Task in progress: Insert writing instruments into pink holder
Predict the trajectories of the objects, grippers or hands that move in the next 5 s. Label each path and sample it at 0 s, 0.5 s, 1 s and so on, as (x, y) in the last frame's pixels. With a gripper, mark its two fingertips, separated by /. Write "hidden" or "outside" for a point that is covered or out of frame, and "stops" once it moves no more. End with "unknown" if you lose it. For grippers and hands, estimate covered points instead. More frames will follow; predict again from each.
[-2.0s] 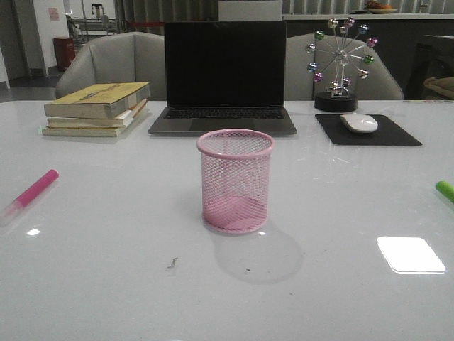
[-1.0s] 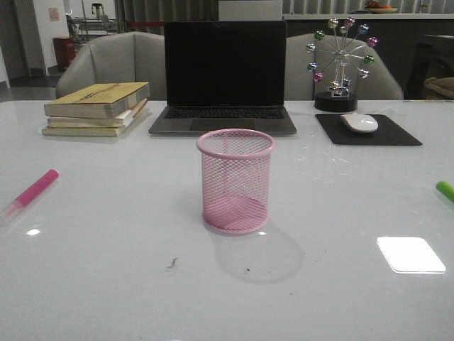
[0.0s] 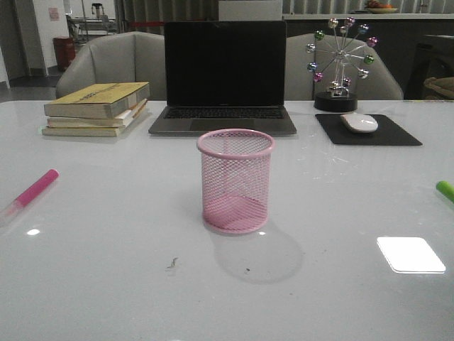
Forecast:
green pen: (448, 191) (448, 191) (448, 191) (448, 191) (450, 193) hidden hidden hidden (238, 111) (228, 163) (230, 165)
right gripper: outside outside outside (436, 193)/(453, 193) (436, 196)/(453, 196) (439, 135)/(453, 134) (394, 93)/(405, 89) (284, 76)/(292, 65) (212, 87)/(216, 67) (240, 89)/(242, 65) (298, 44)/(299, 23)

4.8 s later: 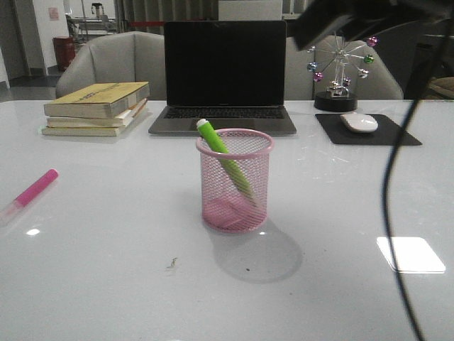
pink pen: (29, 195) (29, 195) (29, 195) (29, 195) (29, 195) (26, 196) (23, 197) (28, 171) (76, 95) (171, 65) (239, 94)
left gripper: outside outside outside (33, 165)/(0, 163) (59, 175)/(12, 173) (61, 180)/(24, 178) (56, 184)/(35, 181) (59, 155)/(39, 153) (97, 52)/(82, 49) (197, 28)/(187, 21) (270, 61)/(264, 47)

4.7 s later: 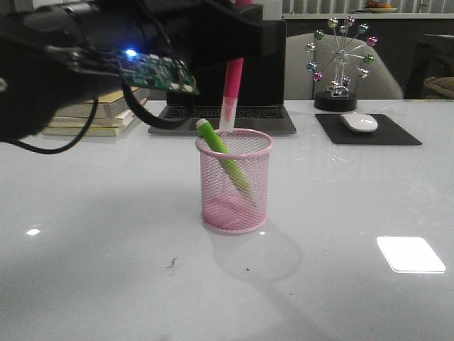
pink pen: (235, 67) (243, 120) (246, 157) (245, 167) stops
left gripper: (267, 44)/(261, 34) (272, 77)/(267, 59) (245, 69)/(241, 45) (211, 40)/(207, 14) outside outside outside outside outside outside outside

